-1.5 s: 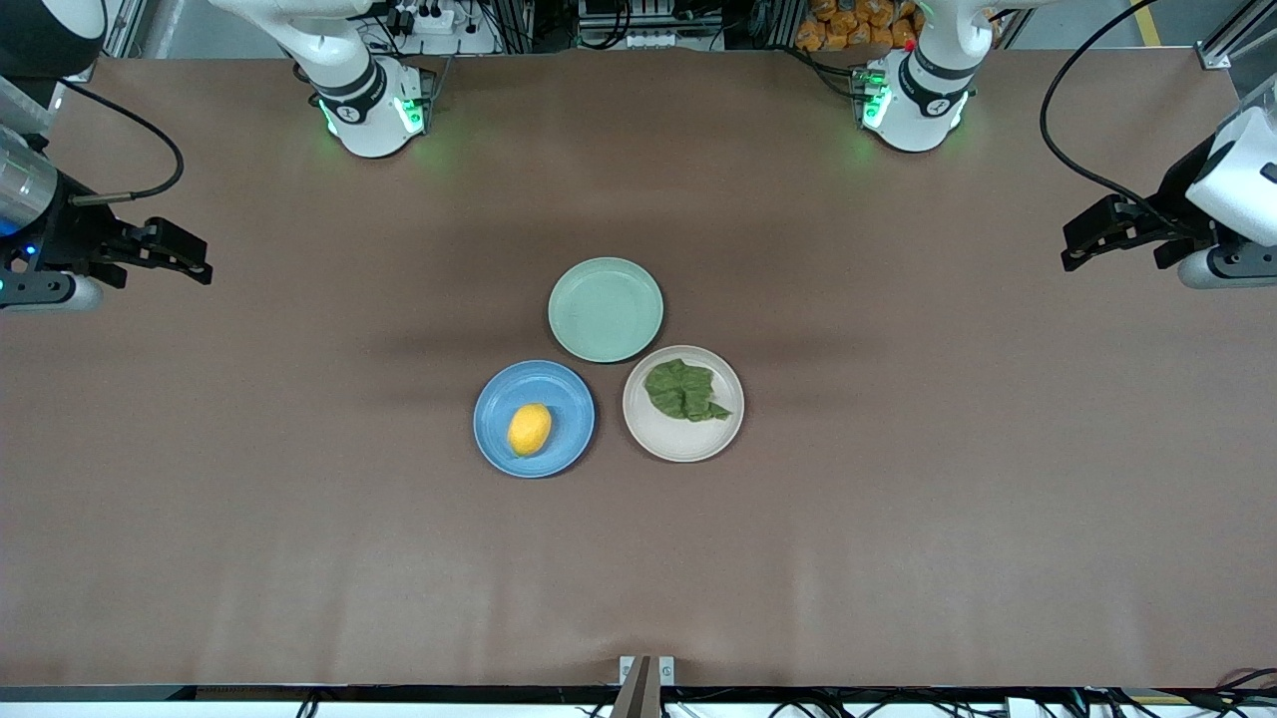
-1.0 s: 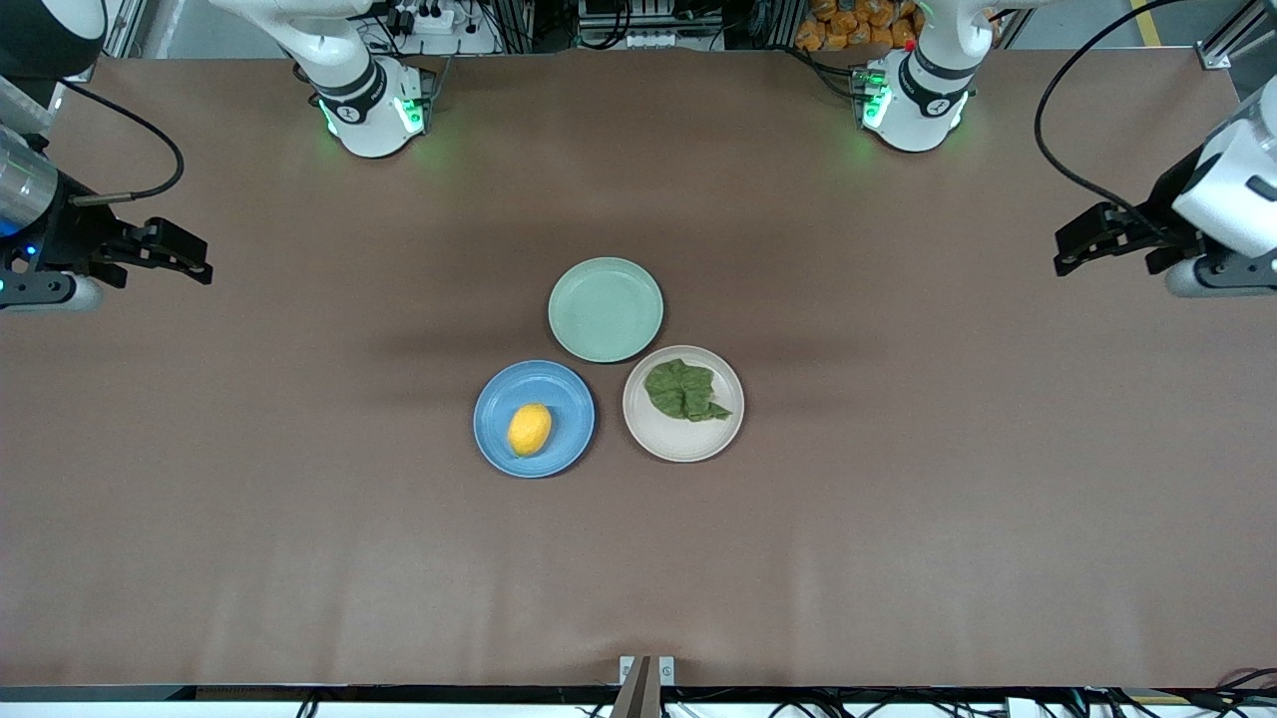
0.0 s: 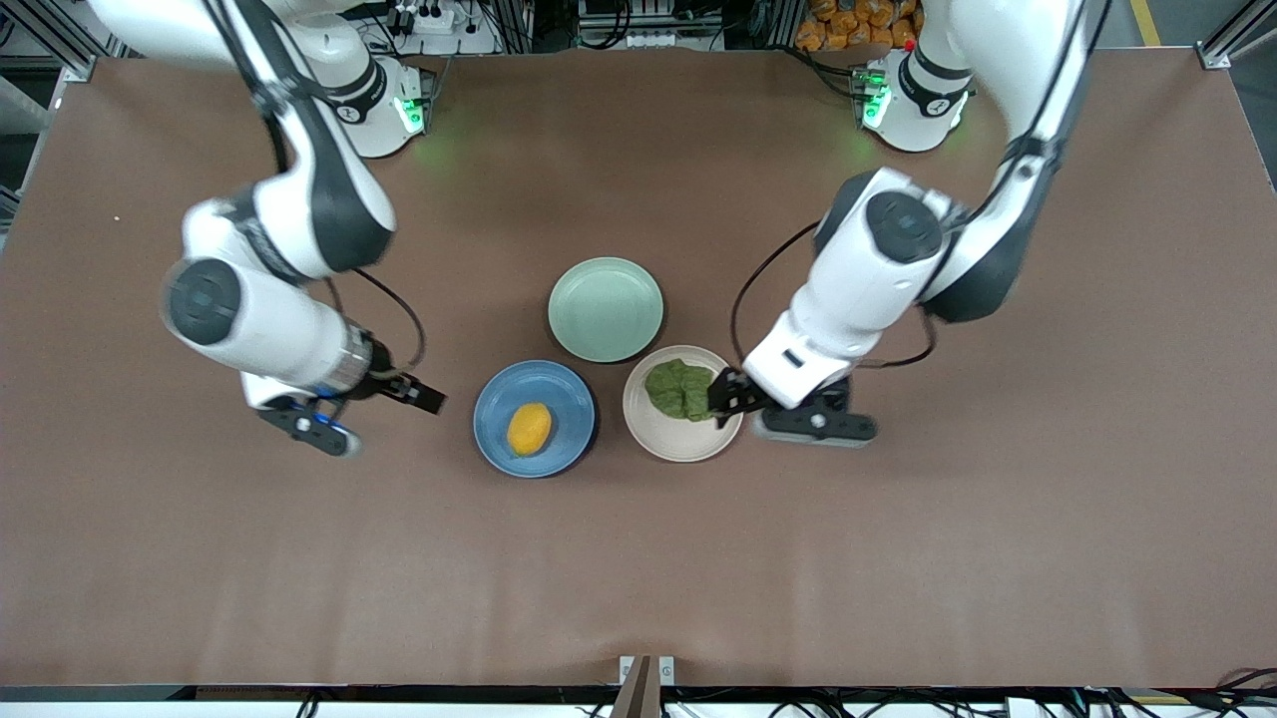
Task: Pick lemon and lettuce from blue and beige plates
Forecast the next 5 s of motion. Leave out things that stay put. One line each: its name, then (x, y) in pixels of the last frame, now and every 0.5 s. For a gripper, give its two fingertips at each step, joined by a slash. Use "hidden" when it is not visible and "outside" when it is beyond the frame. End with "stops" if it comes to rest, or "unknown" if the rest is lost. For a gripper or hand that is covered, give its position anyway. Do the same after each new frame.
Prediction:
yellow lemon: (529, 429) (529, 429) (529, 429) (529, 429) (470, 426) (399, 423) (334, 420) (321, 413) (326, 407) (331, 404) (335, 399)
green lettuce leaf: (684, 391) (684, 391) (684, 391) (684, 391) hidden hidden (912, 423) (907, 444) (904, 461) stops
robot's left gripper: (723, 424)/(789, 430) (658, 433)/(714, 443) (651, 399)/(704, 407) (653, 394)/(694, 401) (683, 402)/(685, 403) (715, 404)/(718, 404) (860, 437)/(863, 437) (927, 453)/(944, 449) (950, 431)/(1019, 413) (1030, 320)/(1114, 301) (1045, 233)/(1134, 222)
robot's right gripper: (382, 376)/(435, 401) (474, 396)/(521, 422) (504, 402)/(549, 426) (514, 414)/(547, 432) (508, 414)/(538, 430) (395, 412)/(431, 423) (287, 409)/(326, 411) (299, 408)/(335, 407) (307, 399)/(342, 397) (307, 394)/(349, 391) (282, 391)/(338, 388)

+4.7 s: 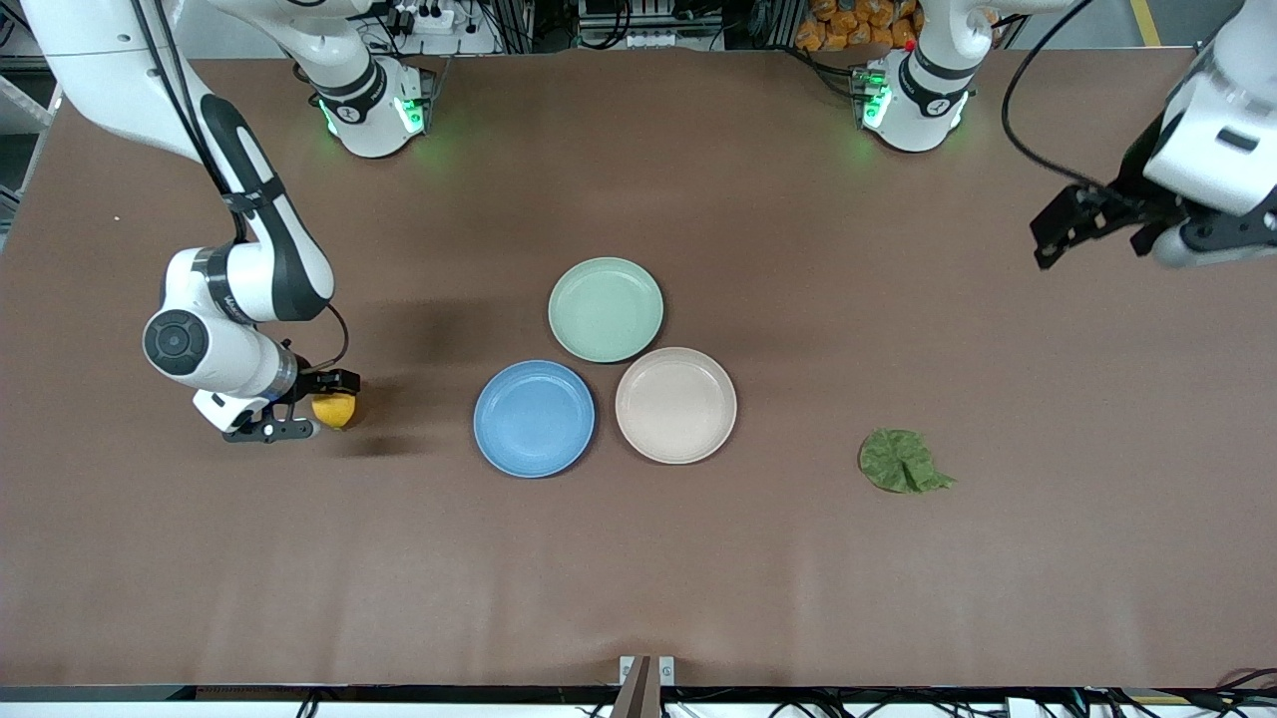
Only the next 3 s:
robot's left gripper: (1042, 265)/(1130, 252) (1038, 234)/(1124, 222) (1029, 253)/(1107, 242) (1033, 259)/(1112, 252) (1045, 264)/(1124, 255) stops
robot's right gripper: (299, 394)/(352, 390) (240, 384)/(301, 382) (126, 305)/(204, 304) (102, 264)/(184, 264) (110, 267)/(191, 266) (119, 270)/(199, 268) (121, 271)/(201, 269)

